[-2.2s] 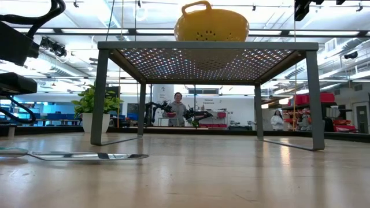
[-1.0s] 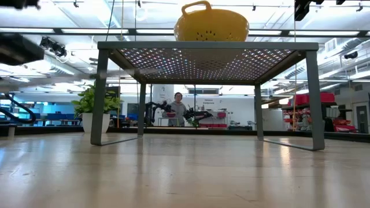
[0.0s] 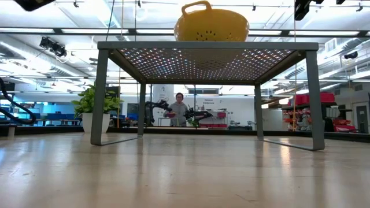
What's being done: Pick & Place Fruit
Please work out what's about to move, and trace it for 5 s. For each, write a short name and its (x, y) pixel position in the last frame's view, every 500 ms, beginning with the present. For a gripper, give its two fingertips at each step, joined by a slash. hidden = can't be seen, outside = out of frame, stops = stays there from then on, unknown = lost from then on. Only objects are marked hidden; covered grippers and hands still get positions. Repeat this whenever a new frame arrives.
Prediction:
metal knife with green handle: hidden hidden hidden (129, 6) (139, 14) (139, 20) (137, 31) (138, 33) (140, 40) (138, 44) hidden
robot's left gripper: outside outside (88, 1)/outside (105, 16)/(104, 11) (110, 18)/(111, 11) (116, 17)/(120, 11) (128, 26)/(133, 20) (131, 27)/(137, 21) (135, 35)/(141, 30) (132, 40)/(138, 35) (131, 42)/(140, 34)

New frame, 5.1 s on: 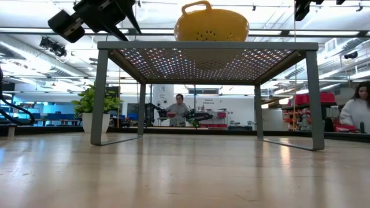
robot's left gripper: (131, 42)/(142, 33) (129, 44)/(146, 30) (137, 27)/(147, 13) outside outside outside outside outside (145, 15)/(145, 15) (129, 38)/(129, 38) (99, 33)/(99, 33)

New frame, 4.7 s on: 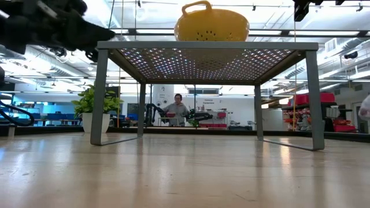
robot's left gripper: (116, 34)/(116, 34) (96, 35)/(96, 35) (90, 29)/(90, 29) (87, 42)/(87, 42) (90, 45)/(89, 45) stops
robot's right gripper: outside outside outside outside outside outside outside outside outside outside (304, 11)/(303, 12)

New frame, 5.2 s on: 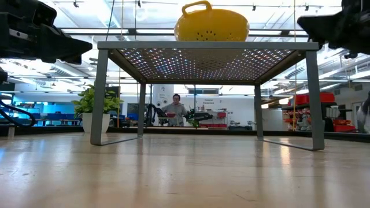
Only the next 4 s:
robot's right gripper: (303, 18)/(302, 19) (299, 49)/(299, 50) (297, 52)/(296, 52) stops

